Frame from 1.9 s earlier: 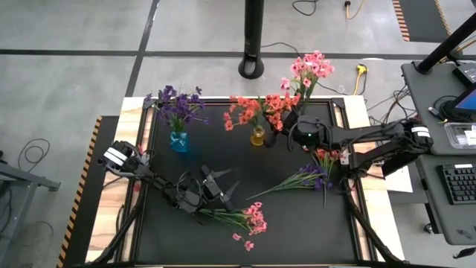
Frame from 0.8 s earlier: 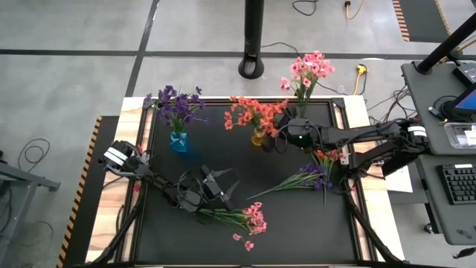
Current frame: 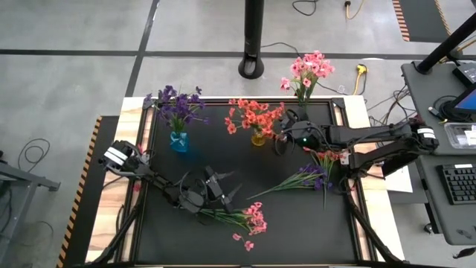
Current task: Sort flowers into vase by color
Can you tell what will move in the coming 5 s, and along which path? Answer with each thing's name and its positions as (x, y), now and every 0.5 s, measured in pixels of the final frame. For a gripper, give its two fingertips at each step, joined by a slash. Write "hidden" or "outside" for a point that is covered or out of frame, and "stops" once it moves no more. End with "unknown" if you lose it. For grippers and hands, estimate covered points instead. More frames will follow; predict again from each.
purple flower bunch: (297, 181) (297, 181) (297, 181) (297, 182) (297, 183) (294, 183) (288, 186) (279, 187) (277, 181) (278, 179) (279, 177)
left gripper: (234, 172)/(242, 185) (244, 181)/(244, 198) (261, 184)/(263, 201) (261, 187)/(263, 199) (260, 190)/(263, 196) (257, 190)/(258, 194) (252, 191)/(252, 194) (244, 190)/(245, 192) (246, 186)/(247, 188) (249, 183)/(250, 188) (247, 179)/(250, 188)
right gripper: (268, 131)/(274, 115) (283, 143)/(287, 127) (291, 163)/(293, 147) (295, 166)/(297, 149) (299, 169)/(300, 152) (304, 167)/(306, 151) (305, 167)/(306, 151) (295, 173)/(296, 156) (273, 184)/(273, 167) (262, 188)/(261, 175) (258, 186)/(257, 181)

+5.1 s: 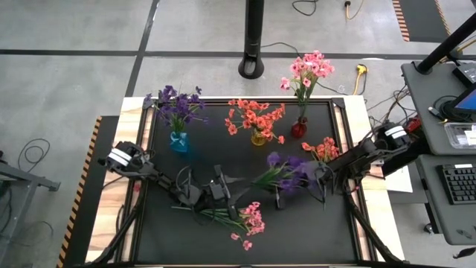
purple flower bunch: (279, 176) (263, 180) (258, 180) (248, 170) (237, 158) (179, 121) (172, 121) (164, 120) (158, 120) stops
left gripper: (246, 179)/(250, 188) (252, 178)/(257, 192) (253, 183)/(255, 189) (242, 174)/(243, 177) (228, 162)/(230, 164) (181, 132)/(183, 134) (175, 131)/(177, 133) (170, 130)/(172, 132) (165, 129)/(167, 131) (165, 130)/(167, 132) (161, 127)/(167, 132)
right gripper: (257, 186)/(257, 182) (257, 187)/(256, 184) (257, 191)/(256, 183) (262, 190)/(259, 178) (269, 188)/(264, 172) stops

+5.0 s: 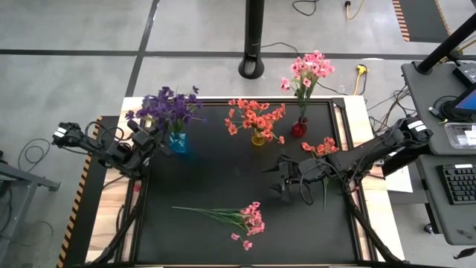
purple flower bunch: (158, 118) (158, 122) (161, 124) (167, 124) stops
left gripper: (161, 127)/(167, 132) (154, 124)/(170, 133) (153, 124)/(169, 135) (151, 118)/(166, 133) (153, 106)/(165, 127) (155, 106)/(167, 127) (154, 106)/(167, 126) (148, 102)/(162, 119) (136, 97)/(149, 108) (143, 124)/(148, 143) (159, 198)/(160, 214)

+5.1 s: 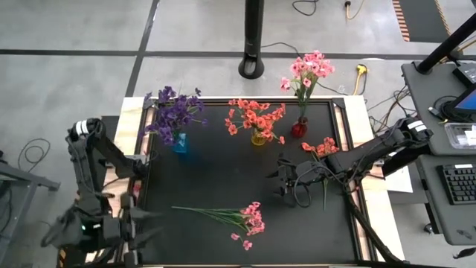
pink flower bunch: (230, 220) (230, 220) (230, 220) (230, 220) (230, 220) (229, 220) (228, 218) (231, 209) (237, 193) (242, 187) (250, 184)
left gripper: (163, 214)/(163, 229) (204, 210)/(204, 219) (202, 208)/(205, 219) (200, 207)/(207, 219) (200, 207)/(208, 218) (200, 208)/(205, 215) (202, 210)/(204, 213) (206, 211)/(208, 214) (211, 205)/(213, 208) (219, 201)/(221, 203) (226, 199)/(228, 201)
right gripper: (273, 192)/(265, 177) (273, 192)/(266, 177) (276, 196)/(270, 182) (279, 200)/(274, 187) (284, 202)/(278, 190) (289, 202)/(283, 190) (289, 202)/(283, 190) (289, 202)/(283, 190) (284, 204)/(279, 187) (280, 205)/(273, 187) (276, 208)/(269, 189)

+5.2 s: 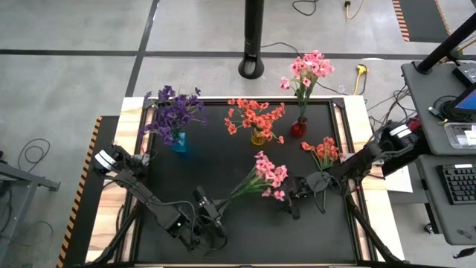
pink flower bunch: (253, 183) (257, 173) (257, 172) (259, 172) (260, 170) (262, 173) (270, 173) (282, 170) (299, 152) (317, 133) (325, 112)
left gripper: (228, 198)/(231, 200) (233, 191)/(235, 193) (234, 191)/(236, 193) (233, 190)/(237, 193) (228, 188)/(239, 197) (225, 187)/(239, 202) (226, 191)/(237, 205) (218, 196)/(232, 207) (218, 195)/(232, 206) (218, 194)/(231, 205) (218, 191)/(231, 201)
right gripper: (274, 208)/(268, 190) (248, 201)/(251, 184) (239, 190)/(248, 179) (239, 188)/(243, 182) (239, 184)/(240, 182) (241, 186)/(242, 183) (253, 184)/(255, 182) (270, 182)/(271, 179) (288, 163)/(290, 160) (306, 144)/(308, 141) (311, 122)/(313, 119)

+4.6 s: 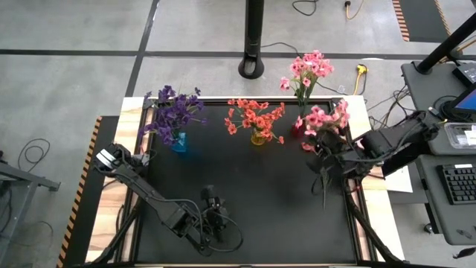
pink flower bunch: (321, 129) (327, 107) (329, 94) (327, 91) (325, 89) (325, 89) (325, 90) (324, 91) (321, 92) stops
left gripper: (218, 194)/(231, 205) (218, 191)/(231, 200) (219, 189)/(231, 197) (219, 189)/(231, 197) (219, 189)/(231, 197) (221, 183)/(231, 192) (223, 175)/(231, 185) (224, 168)/(231, 179) stops
right gripper: (309, 140)/(312, 138) (312, 117)/(314, 115) (313, 103)/(315, 101) (312, 101)/(314, 99) (310, 100)/(313, 98) (309, 101)/(312, 98) (309, 102)/(311, 100) (307, 103)/(310, 101) (304, 104)/(307, 101) (303, 106)/(308, 99) (303, 110)/(312, 97)

